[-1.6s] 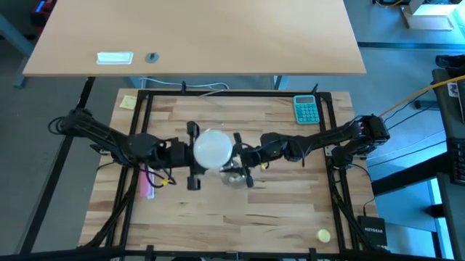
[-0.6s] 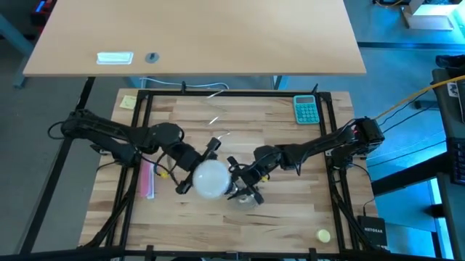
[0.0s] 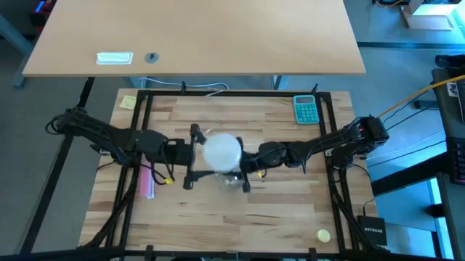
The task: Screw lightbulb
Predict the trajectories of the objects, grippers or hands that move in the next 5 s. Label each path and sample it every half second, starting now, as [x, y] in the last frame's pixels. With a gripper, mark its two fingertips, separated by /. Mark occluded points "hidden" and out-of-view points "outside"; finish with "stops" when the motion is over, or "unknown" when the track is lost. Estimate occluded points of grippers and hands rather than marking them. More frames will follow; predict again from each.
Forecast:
white light bulb: [222, 152] [217, 134] [214, 123] [216, 146] [209, 174] [214, 174] [218, 161] [211, 128] [211, 129] [209, 150] [206, 172]
glass lamp base with black socket: [230, 173] [230, 159] [229, 151] [228, 165] [236, 182] [236, 182] [232, 173] [230, 155] [230, 155] [234, 169] [237, 182]
robot's left gripper: [222, 147]/[220, 170] [213, 114]/[223, 133] [221, 114]/[227, 125] [229, 138]/[230, 147] [228, 180]/[223, 188] [232, 174]/[224, 186] [220, 146]/[219, 166] [208, 125]/[216, 143] [217, 121]/[227, 139] [223, 128]/[227, 138] [227, 167]/[225, 177]
robot's right gripper: [218, 172]/[217, 164] [218, 142]/[219, 135] [217, 143]/[219, 136] [217, 159]/[217, 151] [227, 194]/[223, 187] [226, 191]/[222, 184] [218, 166]/[218, 158] [218, 147]/[219, 140] [218, 146]/[220, 139] [218, 149]/[219, 142] [225, 190]/[221, 183]

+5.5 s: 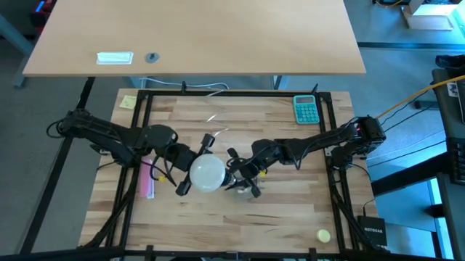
white light bulb: [208, 173] [214, 149] [215, 123] [217, 117] [216, 131] [212, 160] [215, 163] [218, 149] [212, 128] [211, 120] [210, 132]
glass lamp base with black socket: [238, 183] [229, 166] [231, 151] [232, 149] [233, 158] [237, 177] [235, 177] [232, 167] [231, 154] [230, 149] [232, 157]
robot's left gripper: [228, 169]/[224, 178] [226, 144]/[225, 166] [214, 120]/[221, 138] [221, 112]/[228, 126] [226, 123]/[229, 132] [229, 162]/[225, 172] [230, 162]/[224, 175] [226, 148]/[222, 169] [212, 122]/[219, 143] [213, 113]/[221, 132] [221, 117]/[226, 127]
robot's right gripper: [226, 192]/[222, 185] [218, 165]/[217, 158] [220, 142]/[222, 135] [220, 141]/[223, 134] [218, 146]/[220, 138] [225, 189]/[221, 182] [223, 185]/[220, 178] [218, 162]/[218, 154] [219, 143]/[221, 136] stops

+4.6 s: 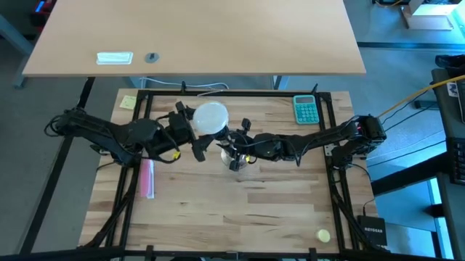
white light bulb: [211, 119] [210, 136] [210, 152] [210, 160] [210, 155] [211, 146] [210, 128] [212, 126] [212, 143] [207, 165] [209, 153]
glass lamp base with black socket: [230, 149] [232, 159] [234, 170] [233, 174] [231, 170] [228, 163] [229, 152] [230, 150] [230, 162] [236, 176] [234, 169]
robot's left gripper: [214, 111]/[222, 129] [222, 119]/[225, 127] [227, 136]/[228, 144] [229, 176]/[224, 184] [232, 167]/[225, 182] [220, 143]/[220, 162] [215, 122]/[220, 139] [221, 121]/[226, 132] [226, 140]/[228, 149] [221, 172]/[216, 180] [227, 155]/[219, 172]
robot's right gripper: [217, 142]/[220, 135] [217, 142]/[220, 135] [215, 164]/[214, 156] [226, 190]/[221, 183] [222, 183]/[218, 176] [215, 160]/[215, 152] [218, 143]/[220, 136] [219, 141]/[221, 134] [216, 160]/[215, 152] [224, 188]/[220, 181] [219, 176]/[216, 168]

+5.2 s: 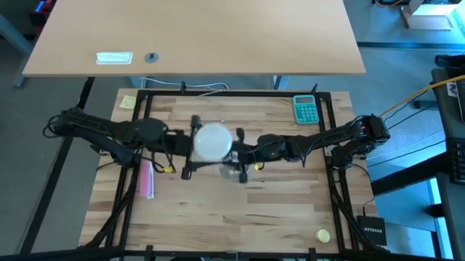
white light bulb: [213, 142] [213, 134] [214, 126] [206, 162] [203, 176] [204, 168] [207, 156] [217, 142] [227, 136] stops
glass lamp base with black socket: [230, 164] [231, 156] [232, 149] [237, 169] [239, 176] [235, 174] [230, 171] [229, 169] stops
robot's left gripper: [223, 141]/[220, 162] [218, 115]/[225, 133] [224, 120]/[228, 129] [228, 161]/[226, 170] [225, 174]/[220, 182] [217, 152]/[212, 172] [215, 152]/[214, 168] [213, 153]/[213, 167] [218, 155]/[219, 169] [232, 151]/[233, 166] [234, 154]/[235, 161]
robot's right gripper: [217, 161]/[217, 153] [221, 138]/[224, 131] [221, 138]/[224, 131] [221, 178]/[219, 171] [226, 186]/[222, 179] [222, 167]/[221, 160] [213, 165]/[213, 158] [213, 170]/[214, 156] [230, 168]/[230, 150] [244, 163]/[244, 144] [238, 161]/[238, 141]

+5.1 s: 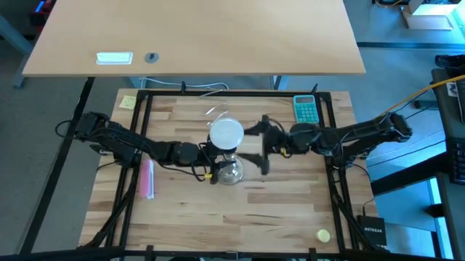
white light bulb: [226, 134] [225, 127] [223, 129] [228, 148] [231, 163] [233, 161] [235, 159] [246, 173] [237, 164] [233, 126] [238, 146]
glass lamp base with black socket: [229, 165] [228, 158] [227, 159] [224, 172] [221, 182] [220, 179] [220, 177] [214, 185] [219, 178] [211, 151] [210, 164]
robot's left gripper: [234, 153]/[235, 160] [232, 146]/[234, 152] [232, 147]/[234, 153] [228, 181]/[225, 188] [231, 173]/[229, 180] [223, 142]/[226, 149] [224, 145]/[227, 151] [227, 185]/[224, 192] [230, 176]/[228, 183] [217, 141]/[220, 147] [217, 141]/[220, 147]
robot's right gripper: [236, 154]/[237, 134] [219, 144]/[226, 125] [221, 138]/[224, 129] [228, 176]/[224, 166] [225, 169]/[221, 150] [222, 147]/[228, 124] [220, 136]/[223, 125] [232, 186]/[227, 176] [226, 175]/[220, 154] [229, 147]/[235, 123] [216, 142]/[223, 121]

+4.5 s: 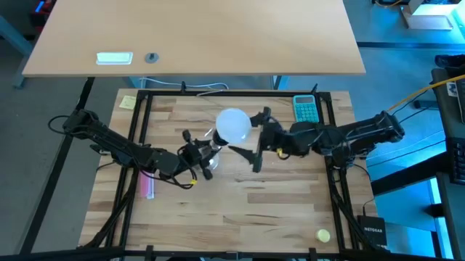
white light bulb: [233, 126] [238, 146] [243, 166] [244, 176] [239, 163] [232, 124] [227, 108] [230, 129] [234, 149] [235, 158] [230, 124]
glass lamp base with black socket: [211, 151] [210, 164] [210, 178] [210, 185] [212, 177] [209, 153] [208, 145] [207, 157] [206, 169] [206, 175] [206, 154]
robot's left gripper: [217, 141]/[220, 147] [217, 141]/[220, 147] [224, 156]/[225, 163] [224, 184]/[220, 191] [226, 173]/[224, 181] [216, 138]/[219, 145] [214, 128]/[218, 135] [215, 129]/[218, 135] [221, 171]/[219, 179] [221, 175]/[218, 182] [215, 144]/[217, 151]
robot's right gripper: [229, 147]/[235, 123] [216, 142]/[223, 121] [218, 150]/[219, 140] [229, 186]/[224, 176] [226, 177]/[221, 150] [230, 152]/[232, 126] [217, 123]/[225, 102] [212, 119]/[217, 106] [219, 166]/[215, 156] [221, 173]/[215, 160] [225, 151]/[225, 127]

